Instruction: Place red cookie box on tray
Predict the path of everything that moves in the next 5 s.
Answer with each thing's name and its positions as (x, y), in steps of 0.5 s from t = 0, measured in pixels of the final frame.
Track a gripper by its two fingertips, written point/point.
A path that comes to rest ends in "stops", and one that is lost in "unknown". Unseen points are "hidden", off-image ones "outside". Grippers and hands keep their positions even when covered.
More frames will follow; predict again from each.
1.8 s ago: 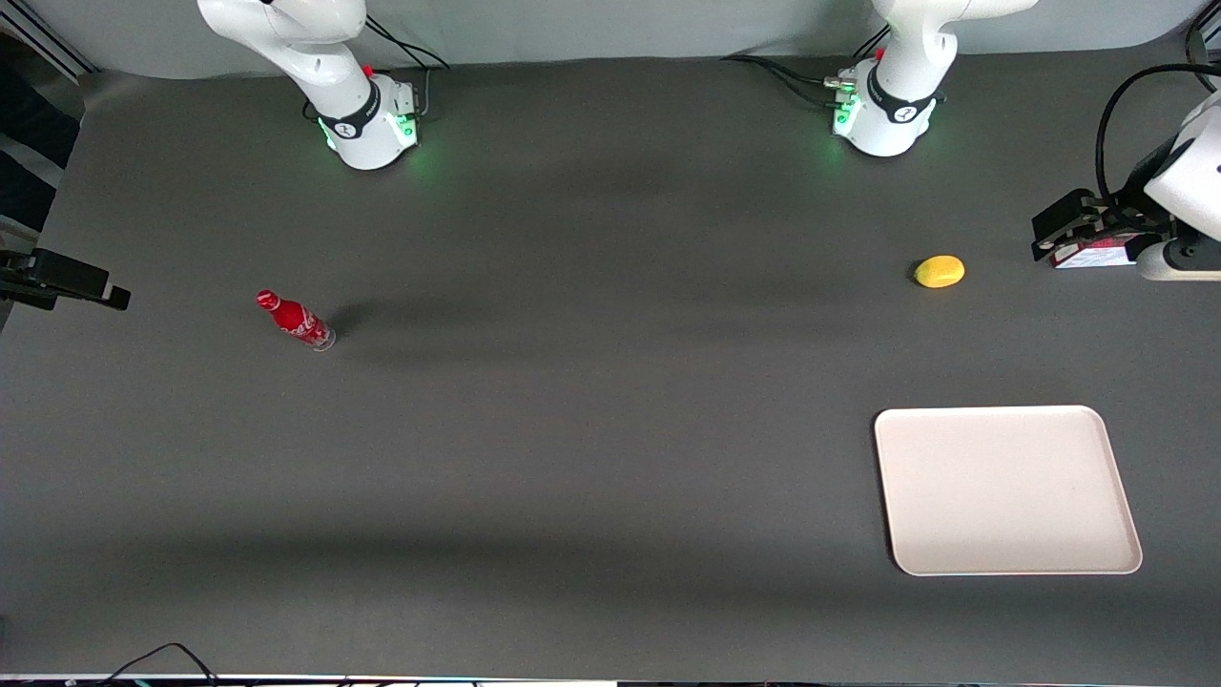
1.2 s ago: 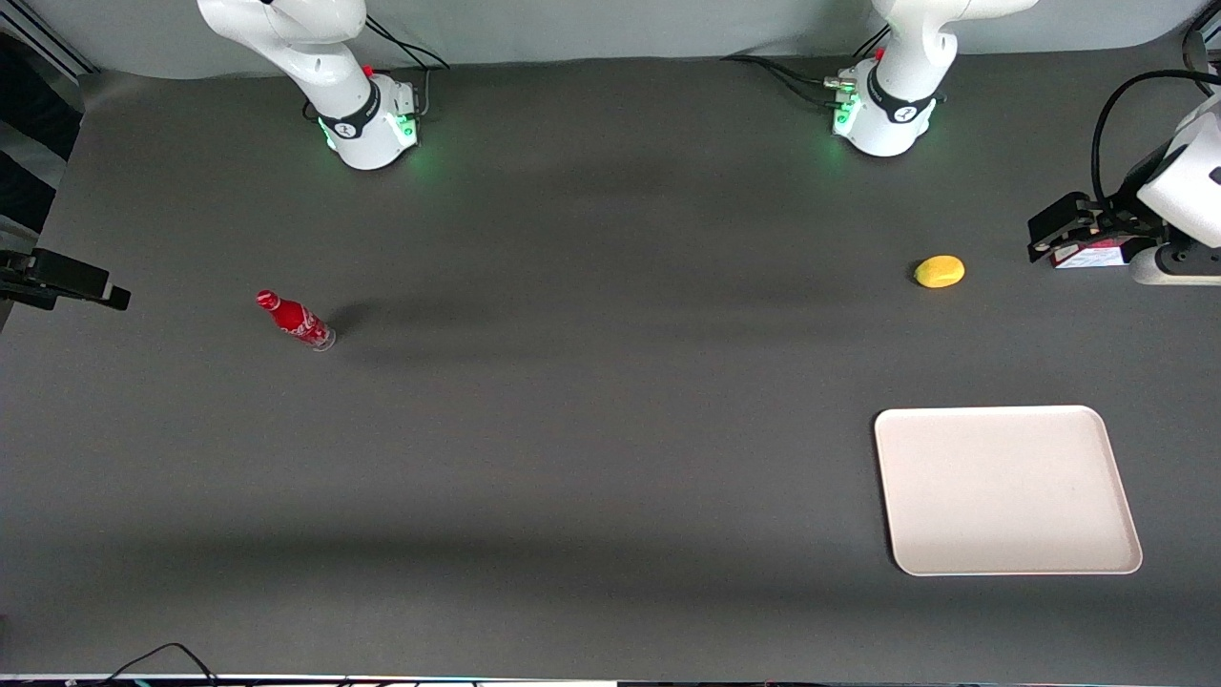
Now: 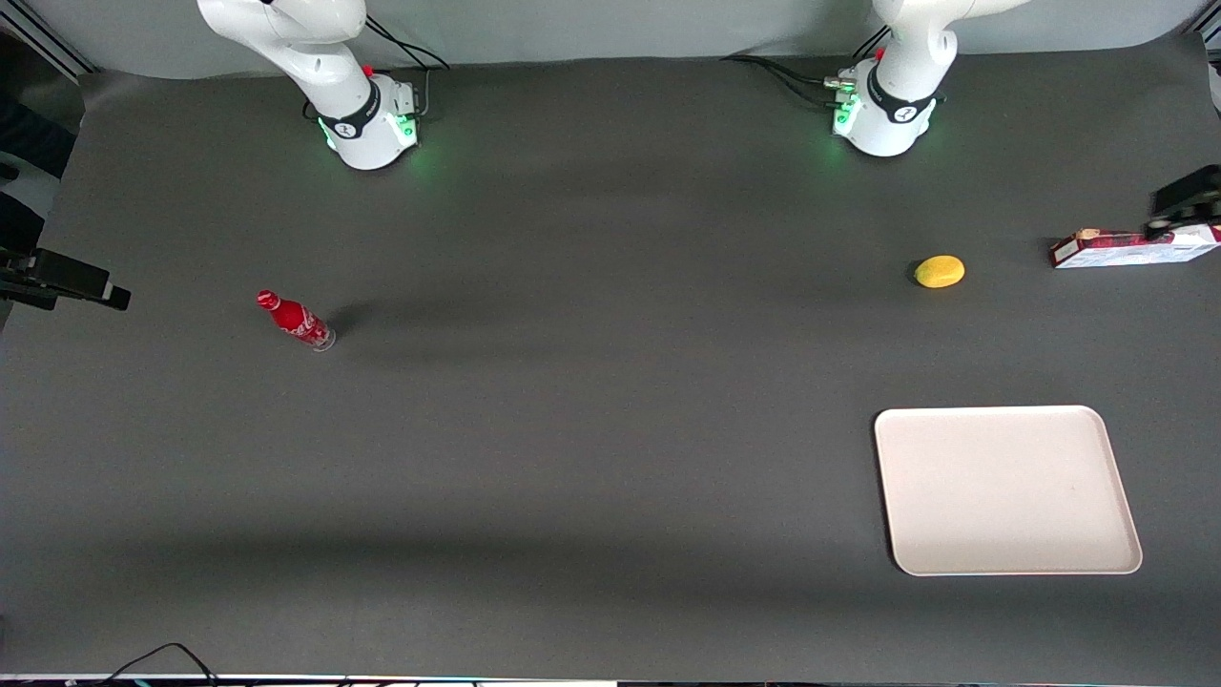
red cookie box: (1137, 246) (1137, 246) (1137, 246) (1137, 246) (1137, 246) (1137, 246) (1137, 246) (1142, 249) (1180, 257) (1218, 264) (1211, 299)
gripper: (1145, 241)/outside outside outside (1197, 234)/outside (1154, 217)/(1174, 262) (1139, 216)/(1159, 259) (1123, 229)/(1139, 269) (1125, 253)/(1130, 265) (1167, 262)/(1169, 265) outside outside

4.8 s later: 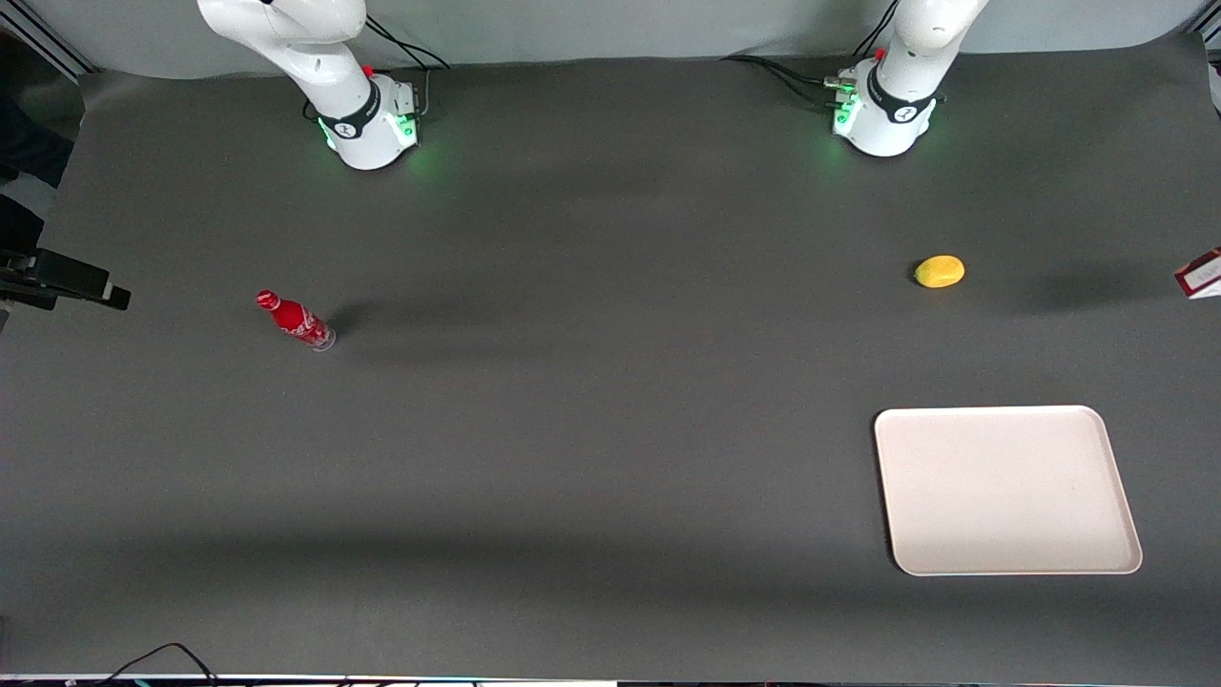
red cookie box: (1219, 267) (1198, 337) (1176, 407) (1145, 455) (1106, 479) (1108, 488) stops
gripper: outside outside (1186, 406)/(1191, 407) (1143, 478)/(1147, 478) (1089, 487)/(1093, 487) (1095, 489)/(1099, 489) (1094, 497)/(1124, 498) (1095, 500)/(1155, 501) (1153, 470)/outside (1148, 380)/outside (1083, 273)/(1171, 275)

